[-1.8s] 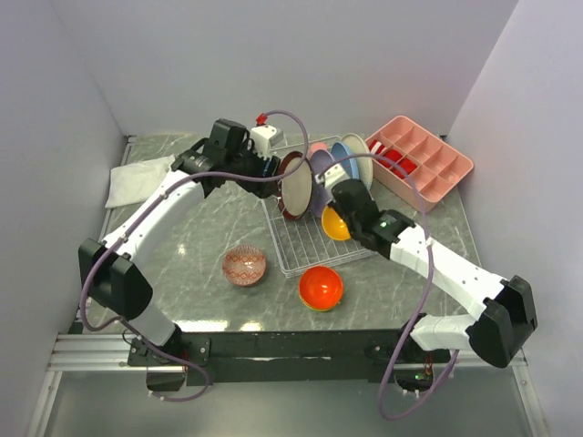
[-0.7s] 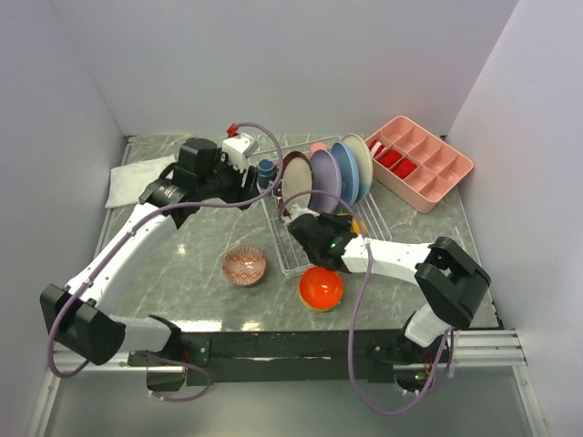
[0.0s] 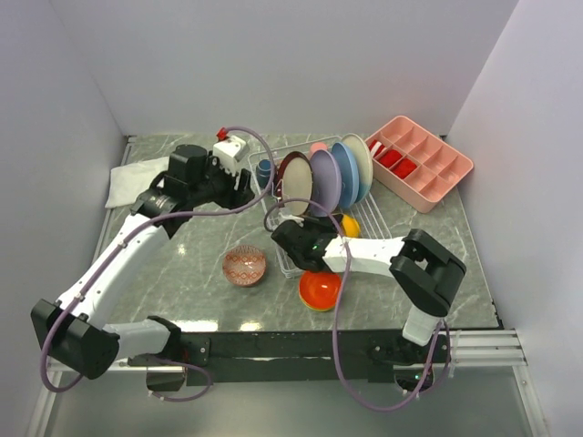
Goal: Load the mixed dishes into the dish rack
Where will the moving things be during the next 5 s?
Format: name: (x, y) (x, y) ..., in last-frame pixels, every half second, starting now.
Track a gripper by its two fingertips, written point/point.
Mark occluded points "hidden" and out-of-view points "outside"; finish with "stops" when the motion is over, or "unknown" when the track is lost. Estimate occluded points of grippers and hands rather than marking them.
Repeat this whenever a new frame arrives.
white wire dish rack: (319, 207) (312, 207) (306, 208) stops
yellow bowl: (345, 227) (333, 223) (325, 226) (322, 230) (320, 234) (317, 238) (317, 238) (318, 238) (317, 233) (305, 231) (287, 232)
purple plate: (325, 183) (312, 180) (307, 181) (308, 184) (309, 184) (309, 184) (309, 184) (309, 184) (302, 181) (302, 181) (307, 183)
dark red plate with cream centre: (295, 186) (289, 184) (285, 185) stops
blue plate: (344, 174) (340, 176) (336, 179) stops
cream and light blue plate: (357, 167) (353, 169) (349, 172) stops
robot's left gripper: (236, 183)/(254, 195) (230, 185)/(249, 197) (229, 184)/(248, 197) (230, 182)/(250, 193) (213, 162)/(238, 172) (182, 152)/(210, 159) (166, 158)/(197, 163) (166, 158)/(197, 163) (171, 159)/(201, 163) (177, 161)/(205, 167) (178, 162)/(206, 169)
robot's right gripper: (340, 216)/(340, 216) (326, 214)/(326, 214) (307, 226)/(309, 205) (310, 237)/(314, 210) (304, 236)/(318, 209) (267, 229)/(283, 214) (285, 244)/(300, 232) (296, 245)/(307, 237) (303, 240)/(303, 240) (291, 233)/(291, 233) (279, 225)/(279, 225)

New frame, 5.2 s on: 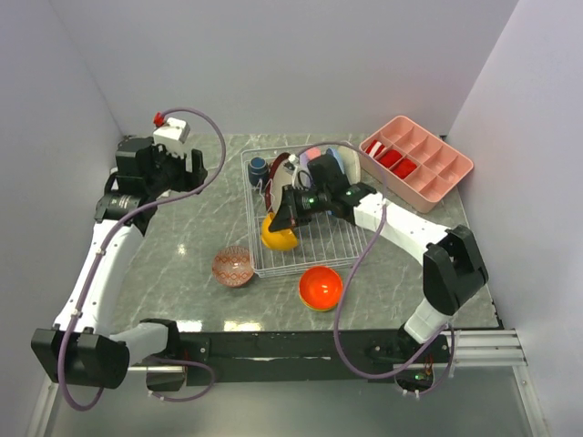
white wire dish rack: (302, 209) (302, 209) (302, 209) (303, 210) (307, 210) (308, 210) (308, 210) (313, 210) (319, 210) (322, 210) (325, 210)
yellow bowl: (279, 232) (272, 238) (270, 243) (280, 246) (289, 247) (283, 243) (276, 238) (300, 239) (326, 243) (330, 247) (323, 244)
purple plate: (310, 184) (311, 185) (311, 186) (314, 187) (319, 191) (318, 190) (316, 189) (322, 188) (330, 190) (334, 200) (339, 203)
dark red plate with cream centre: (281, 186) (281, 186) (281, 186) (283, 186) (285, 188) (285, 188) (285, 188) (289, 190) (295, 191) stops
blue plate: (333, 181) (333, 181) (333, 181) (334, 181) (337, 180) (337, 180) (337, 180) (340, 179) (345, 178) stops
cream and light blue plate: (347, 175) (347, 175) (347, 175) (348, 174) (350, 173) (351, 173) (351, 173) (353, 172) (357, 170) stops
dark blue mug: (258, 171) (258, 171) (258, 171) (258, 172) (259, 173) (260, 174) (260, 174) (262, 176) (265, 178) stops
robot's left gripper: (178, 163)/(206, 171) (175, 158)/(203, 167) (174, 157)/(202, 167) (173, 157)/(202, 166) (172, 156)/(204, 167) (184, 160)/(215, 175) (186, 161)/(216, 177) (187, 162)/(217, 178) (188, 164)/(218, 180) (209, 174)/(236, 192) (217, 177)/(244, 195)
robot's right gripper: (270, 228)/(270, 228) (266, 228)/(266, 228) (262, 237)/(262, 237) (269, 234)/(269, 234) (281, 240)/(281, 240) (279, 239)/(279, 239) (274, 232)/(274, 232) (286, 232)/(289, 234) (311, 235)/(313, 235) (321, 238)/(321, 238) (318, 231)/(318, 231)

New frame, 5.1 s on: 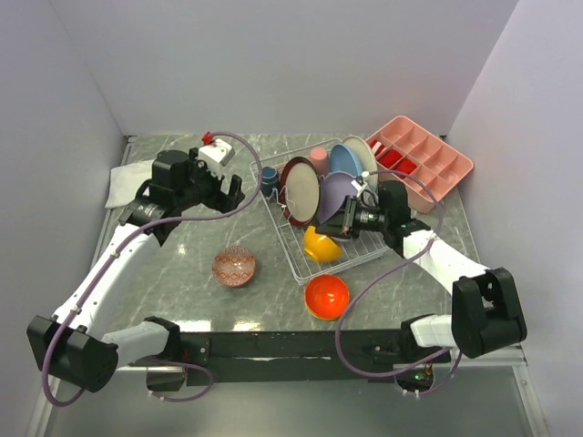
purple plate: (340, 204) (346, 212) (354, 221) (356, 222) (356, 222) (357, 211) (359, 192) (359, 184) (355, 177) (343, 177) (342, 177)
robot's left gripper: (218, 177)/(244, 195) (219, 178)/(245, 196) (222, 175)/(248, 193) (226, 174)/(252, 191) (224, 170)/(250, 187) (223, 169)/(249, 186) (224, 169)/(250, 186) (223, 166)/(249, 183) (220, 167)/(246, 185) (216, 174)/(243, 193) (212, 178)/(240, 197)
robot's right gripper: (317, 230)/(317, 230) (323, 241)/(329, 245) (340, 218)/(347, 219) (373, 206)/(383, 205) (382, 209)/(391, 208) (384, 209)/(384, 209) (396, 191)/(396, 191) (401, 174)/(401, 174) (396, 174)/(396, 174) (385, 172)/(385, 172) (374, 170)/(374, 170)

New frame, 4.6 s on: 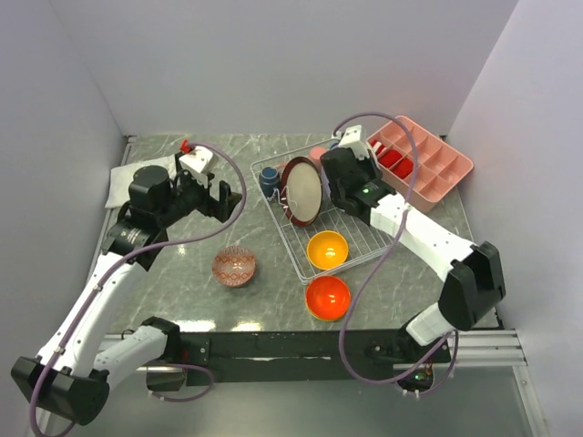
purple plate: (339, 178) (342, 177) (349, 177) (348, 178) (340, 181) (332, 184) stops
robot's left gripper: (214, 175)/(242, 194) (213, 178)/(240, 197) (214, 179)/(241, 198) (220, 178)/(246, 197) (217, 175)/(243, 194) (216, 174)/(243, 194) (216, 173)/(243, 193) (205, 154)/(236, 169) (230, 189)/(256, 192) (261, 208)/(278, 205) (274, 212)/(277, 211)
robot's right gripper: (382, 172)/(382, 172) (369, 168)/(369, 168) (365, 163)/(365, 163) (372, 164)/(372, 164) (360, 165)/(360, 165) (343, 164)/(343, 163) (327, 171)/(339, 155) (347, 159)/(358, 140) (390, 147)/(427, 134) (395, 222)/(413, 214) (394, 227)/(408, 221)

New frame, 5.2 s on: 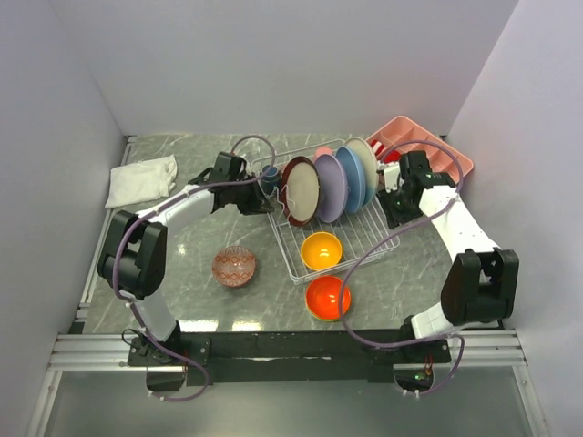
white wire dish rack: (323, 209) (324, 203) (323, 198) stops
yellow bowl: (321, 250) (320, 242) (315, 235) (313, 233) (313, 233) (313, 233) (313, 234) (316, 228) (322, 216) (308, 223) (293, 231)
purple plate: (331, 188) (332, 181) (330, 176) stops
dark red plate with cream centre: (300, 191) (302, 183) (301, 176) stops
dark blue mug: (270, 178) (272, 171) (274, 163) stops
pink cup: (323, 159) (324, 153) (327, 149) stops
robot's left gripper: (272, 210)/(273, 210) (273, 201)/(274, 200) (260, 175)/(280, 173) (232, 159)/(261, 159) (177, 171)/(206, 164) (147, 177)/(177, 166) (142, 182)/(170, 168) (143, 187)/(169, 172) (151, 187)/(178, 174) (162, 168)/(190, 160) (177, 164)/(204, 160)
robot's right gripper: (391, 226)/(402, 222) (387, 217)/(387, 217) (380, 212)/(391, 208) (372, 203)/(386, 194) (310, 226)/(317, 217) (301, 245)/(309, 236) (295, 249)/(302, 241) (303, 246)/(303, 246) (309, 222)/(309, 222) (291, 231)/(291, 231) (291, 223)/(291, 223)

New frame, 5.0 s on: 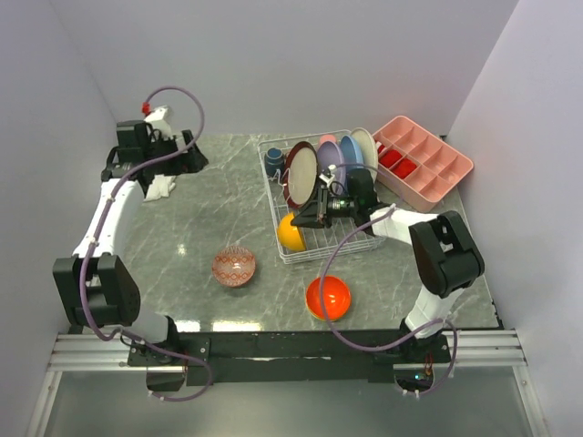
white wire dish rack: (322, 197) (322, 197) (326, 197) (328, 197) (332, 196) (340, 196) (344, 196) stops
yellow bowl: (291, 232) (292, 230) (298, 229) (302, 229) (312, 231) (328, 235) (334, 239) (334, 243) (333, 246) stops
purple plate: (331, 175) (331, 175) (336, 174) (338, 174) (344, 174) (352, 175) (361, 186) (370, 202) (375, 212) stops
dark red plate with cream centre: (301, 175) (301, 175) (304, 175) (305, 175) (310, 175) (316, 176) (319, 177) stops
blue plate: (351, 168) (351, 168) (354, 168) (356, 168) (360, 167) (364, 165) stops
cream and light blue plate: (363, 161) (363, 161) (365, 161) (367, 160) (371, 159) (375, 158) stops
dark blue mug: (274, 161) (274, 161) (276, 162) (277, 162) (281, 163) (286, 166) stops
robot's left gripper: (181, 163)/(208, 161) (262, 211)/(262, 211) (281, 226)/(281, 226) (291, 230)/(291, 230) (302, 227)/(302, 227) (312, 226)/(312, 226) (315, 223)/(315, 223) (310, 219)/(310, 219) (295, 198)/(303, 214) (288, 194)/(299, 211) (286, 195)/(297, 212)
robot's right gripper: (291, 223)/(291, 223) (295, 220)/(295, 220) (303, 220)/(303, 220) (304, 220)/(304, 220) (312, 215)/(314, 218) (329, 217)/(334, 220) (343, 214)/(349, 216) (348, 191)/(354, 192) (400, 182)/(412, 182) (397, 192)/(406, 191) (398, 197)/(405, 194)

